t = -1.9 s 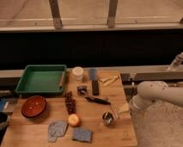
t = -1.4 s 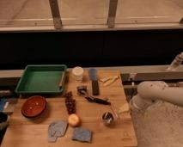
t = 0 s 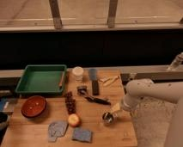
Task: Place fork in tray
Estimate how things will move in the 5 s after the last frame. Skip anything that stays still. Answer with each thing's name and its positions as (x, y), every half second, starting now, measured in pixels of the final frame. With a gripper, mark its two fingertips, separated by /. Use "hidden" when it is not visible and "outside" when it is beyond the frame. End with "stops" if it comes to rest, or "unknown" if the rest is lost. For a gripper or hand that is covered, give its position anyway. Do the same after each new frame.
small steel cup: (108, 118) (107, 119) (106, 119) (106, 118) (106, 117) (106, 117) (106, 119) (106, 123) (106, 131) (108, 139) (110, 145)
robot's right gripper: (112, 113)/(131, 114) (106, 114)/(124, 112) (105, 112)/(123, 109) (105, 111)/(122, 108) (102, 111)/(119, 107) (102, 108)/(118, 105) (103, 107)/(120, 105) (104, 108)/(121, 105) (103, 109)/(120, 106) (101, 110)/(118, 105) (102, 111)/(119, 106)

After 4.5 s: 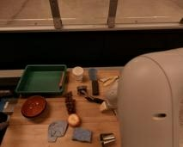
metal fork: (113, 109) (113, 109) (114, 110) (114, 110) (114, 109) (118, 104) (125, 92) (122, 83) (110, 74) (102, 70) (100, 69)
small steel cup: (108, 139) (110, 145) hidden hidden hidden hidden hidden hidden hidden hidden hidden
robot's right gripper: (101, 110)/(118, 105) (102, 111)/(119, 106) (108, 112)/(118, 110) (113, 110)/(115, 110) (112, 111)/(113, 111) (117, 107)/(118, 107) (125, 95)/(126, 95) (121, 84)/(122, 84) (107, 75)/(108, 75) (102, 72)/(102, 72) (101, 72)/(102, 72)

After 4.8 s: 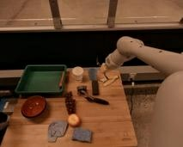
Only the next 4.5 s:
metal fork: (102, 70) (98, 69) (77, 69) (54, 70) (34, 76) (35, 73) (43, 65) (48, 61) (48, 61) (51, 75)
robot's right gripper: (101, 72)/(102, 72) (97, 71)/(98, 71) (79, 69)/(79, 68) (55, 74)/(56, 73) (34, 81)/(34, 81) (34, 80)/(35, 79) (45, 69)/(46, 68) (47, 67)/(51, 65) (44, 69)/(54, 62) (43, 69)/(55, 62)

